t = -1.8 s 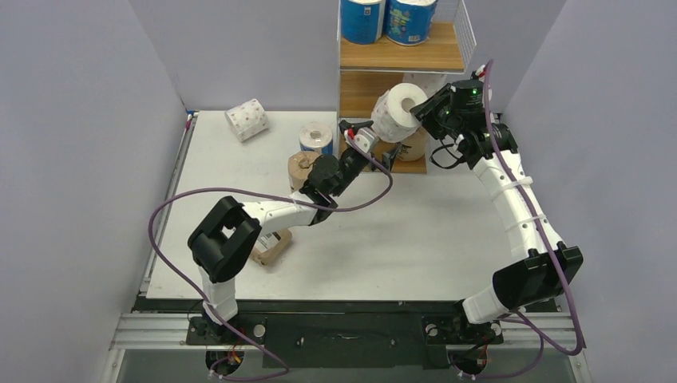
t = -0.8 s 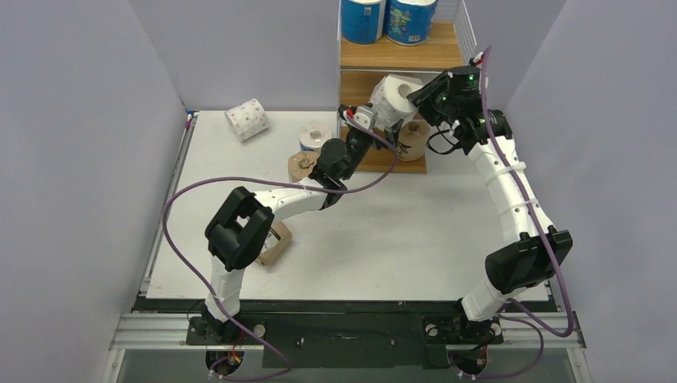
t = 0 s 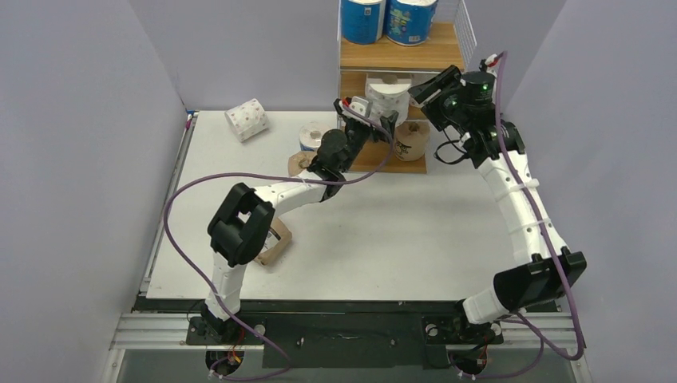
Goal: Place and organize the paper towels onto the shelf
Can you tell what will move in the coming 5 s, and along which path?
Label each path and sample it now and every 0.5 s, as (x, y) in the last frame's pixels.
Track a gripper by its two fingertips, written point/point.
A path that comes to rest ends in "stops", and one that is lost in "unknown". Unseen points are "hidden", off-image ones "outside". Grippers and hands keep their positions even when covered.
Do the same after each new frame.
white dotted paper roll: (388, 98) (390, 93) (390, 89) (388, 85) (387, 84) stops
robot's left gripper: (365, 100)/(396, 112) (369, 92)/(399, 104) (369, 87)/(398, 98) (367, 82)/(396, 91) (367, 81)/(396, 89) (368, 86)/(398, 96) (365, 98)/(396, 115) (307, 168)/(338, 179) (267, 198)/(294, 203) (271, 203)/(297, 209) (272, 204)/(298, 210)
robot's right gripper: (411, 91)/(423, 107) (427, 125)/(437, 139) (431, 144)/(442, 156) (441, 168)/(452, 179) (443, 170)/(454, 181) (443, 173)/(454, 183) (442, 164)/(452, 172) (405, 141)/(408, 142) (380, 112)/(383, 113) (380, 96)/(382, 97) (383, 88)/(385, 89)

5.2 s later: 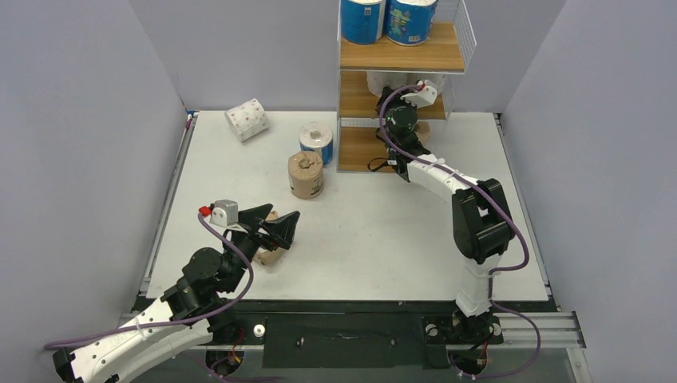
brown wrapped paper roll: (306, 175) (306, 175) (306, 175) (306, 175) (306, 175) (306, 175) (306, 175) (306, 175) (306, 175) (307, 175) (326, 182)
robot's left gripper: (272, 204)/(298, 210) (272, 204)/(298, 210) (271, 204)/(297, 210) (269, 205)/(294, 211) (255, 214)/(284, 210) (258, 202)/(286, 188) (268, 180)/(293, 165) (279, 170)/(303, 156) (284, 179)/(304, 169) (292, 175)/(301, 170) (301, 179)/(309, 176)
robot's right gripper: (387, 88)/(388, 89) (393, 84)/(395, 86) (389, 87)/(392, 89) (387, 108)/(398, 112) (404, 165)/(421, 172) (396, 206)/(414, 213) (399, 214)/(415, 219) (404, 217)/(421, 222) (405, 219)/(422, 224) stops

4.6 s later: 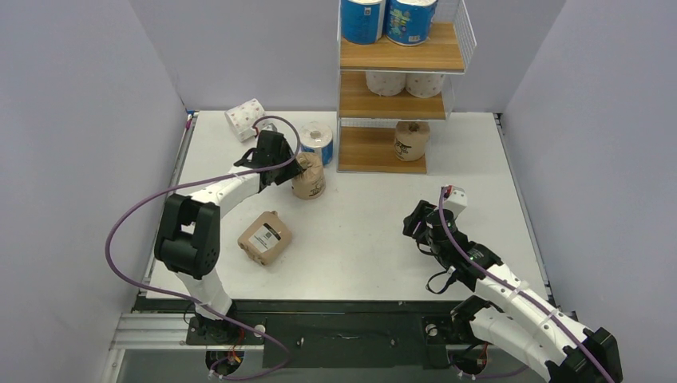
brown wrapped paper roll: (308, 176) (329, 183) (349, 193) (369, 208) stops
robot's left gripper: (292, 176)/(301, 171) (305, 179)/(313, 176) (332, 190)/(341, 189) (353, 200)/(365, 199) (339, 192)/(369, 190) (280, 196)/(308, 189) (269, 206)/(297, 200) (263, 207)/(291, 200) (258, 208)/(286, 199) (262, 211)/(289, 201) (269, 213)/(296, 203)
robot's right gripper: (406, 220)/(422, 225) (410, 218)/(426, 223) (415, 218)/(431, 223) (415, 219)/(438, 227) (401, 216)/(424, 225) (393, 194)/(415, 203) (393, 195)/(414, 203) (393, 199)/(417, 208) (385, 203)/(410, 211) (381, 200)/(403, 207) (370, 201)/(390, 207)

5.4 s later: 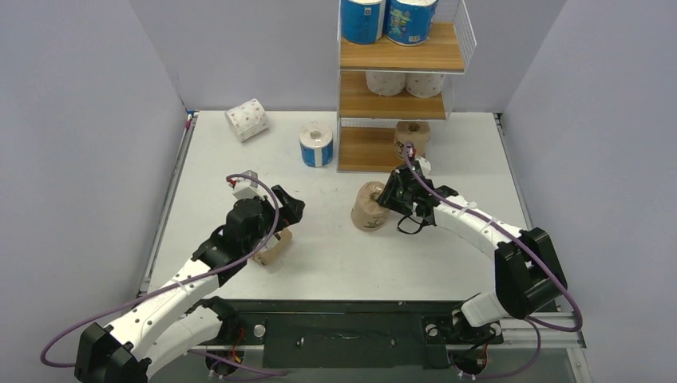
brown wrapped paper roll: (371, 206) (377, 185) (384, 164) (385, 153) (384, 149) (384, 150) (386, 153) (386, 153) (386, 153) (386, 153) (382, 148)
robot's left gripper: (276, 211)/(302, 202) (287, 194)/(312, 184) (292, 199)/(315, 187) (288, 207)/(311, 195) (285, 211)/(308, 198) (286, 213)/(309, 200) (287, 214)/(310, 201) (288, 215)/(310, 203) stops
robot's right gripper: (379, 201)/(389, 205) (395, 177)/(403, 182) (398, 157)/(405, 163) (396, 153)/(402, 159) (396, 147)/(401, 153) (394, 147)/(401, 155) (391, 143)/(403, 157) (403, 143)/(413, 154) (395, 174)/(396, 175) (389, 173)/(390, 174) (388, 166)/(389, 168)

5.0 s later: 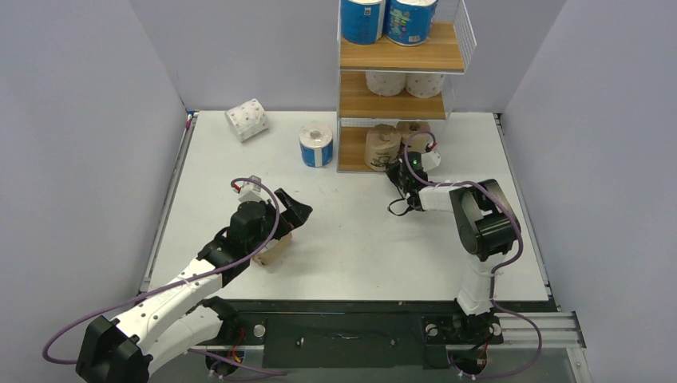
brown wrapped paper roll: (382, 147) (378, 142) (377, 137) stops
robot's right gripper: (388, 166)/(389, 167) (384, 157)/(386, 159) (384, 152)/(385, 153) (384, 150)/(385, 151) (381, 159)/(382, 160) (361, 152)/(362, 153) (361, 149)/(362, 151) (369, 140)/(370, 142) (380, 149)/(381, 151) (394, 153)/(395, 155) (407, 146)/(407, 148)

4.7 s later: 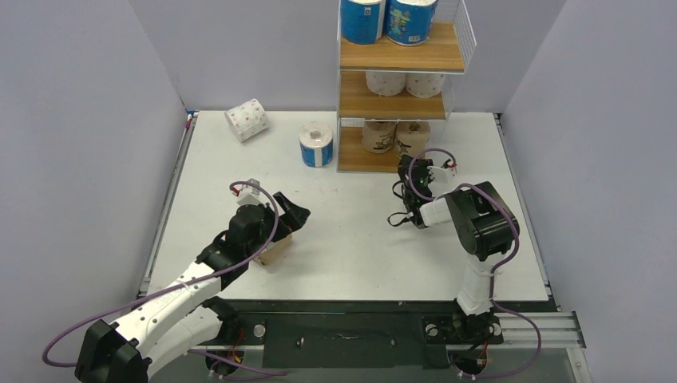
robot's left gripper: (285, 222)/(308, 211) (284, 221)/(307, 210) (284, 222)/(307, 211) (284, 222)/(307, 211) (282, 222)/(304, 211) (269, 218)/(292, 206) (247, 211)/(273, 194) (242, 250)/(263, 229) (248, 264)/(268, 240) (256, 260)/(271, 236) (247, 253)/(262, 229)
robot's right gripper: (404, 155)/(405, 157) (406, 143)/(407, 145) (408, 142)/(408, 143) (409, 141)/(409, 143) (413, 149)/(413, 150) (401, 162)/(406, 166) (389, 206)/(406, 211) (379, 214)/(395, 216) stops

